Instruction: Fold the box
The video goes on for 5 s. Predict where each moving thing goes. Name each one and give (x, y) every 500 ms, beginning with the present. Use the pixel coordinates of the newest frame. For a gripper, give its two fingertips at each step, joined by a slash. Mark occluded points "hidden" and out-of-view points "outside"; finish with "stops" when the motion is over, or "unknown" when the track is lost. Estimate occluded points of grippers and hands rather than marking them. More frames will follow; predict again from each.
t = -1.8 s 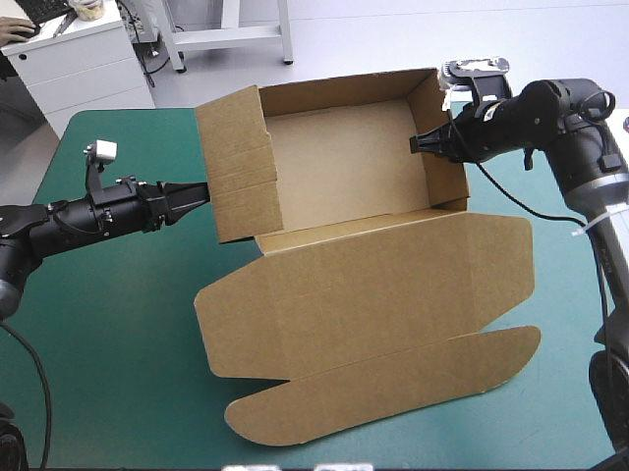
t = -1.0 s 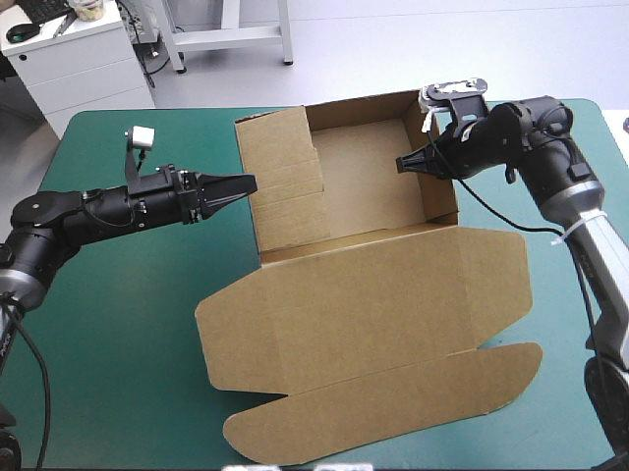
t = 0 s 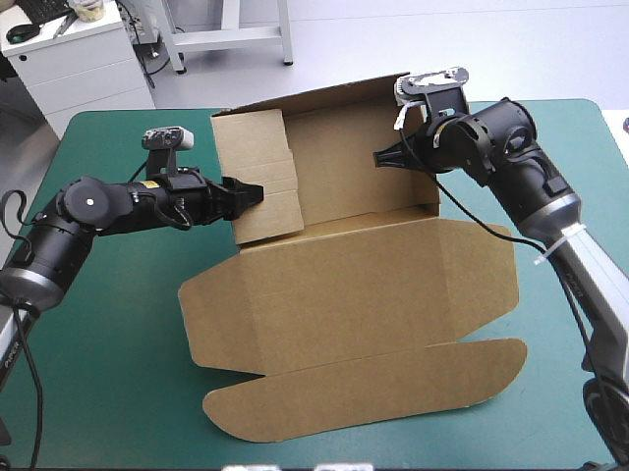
brown cardboard box: (344, 261) (338, 262) (344, 263) (343, 267) (343, 279) (344, 296) (345, 312) stops
left gripper: (261, 191)/(262, 197) (242, 206)/(245, 209) (234, 203)/(238, 205) (240, 196)/(244, 198) (252, 204)/(256, 206) (266, 221)/(271, 223) (280, 238)/(285, 239) (265, 186)/(270, 187) (238, 157)/(243, 158) (191, 222)/(196, 223) (144, 286)/(149, 288)
right gripper: (415, 168)/(421, 168) (409, 170)/(415, 170) (413, 172)/(419, 172) (419, 178)/(425, 178) (416, 191)/(422, 191) (407, 208)/(412, 208) (398, 225)/(403, 225) (401, 202)/(409, 202) (403, 184)/(417, 184) (398, 196)/(425, 195) (392, 208)/(433, 207)

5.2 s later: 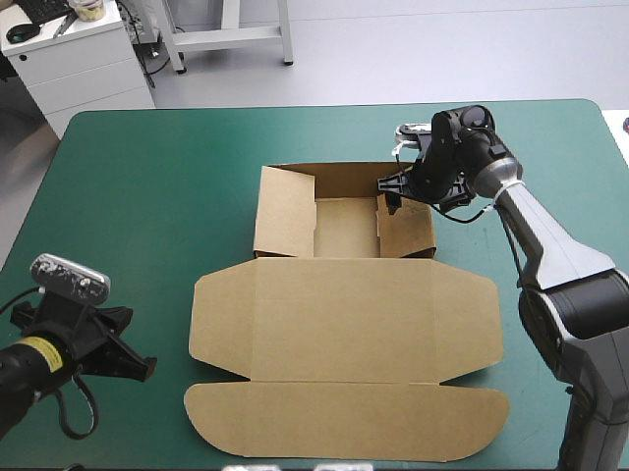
brown cardboard box: (345, 314) (345, 314) (338, 319) (410, 276) (500, 256) (533, 264) (538, 271) stops
left gripper: (127, 309)/(132, 312) (123, 338)/(128, 340) (123, 338)/(128, 340) (125, 338)/(130, 341) (126, 337)/(131, 340) (126, 337)/(131, 339) (126, 337)/(131, 339) (126, 337)/(131, 339) (126, 328)/(132, 331) (135, 337)/(141, 341) (123, 350)/(129, 354)
right gripper: (390, 213)/(436, 211) (392, 219)/(433, 217) (410, 224)/(417, 223) (490, 185)/(496, 185) (595, 176)/(597, 178) outside outside (572, 161)/(582, 162) (514, 200)/(519, 198) (538, 338)/(546, 334) (547, 348)/(556, 344)

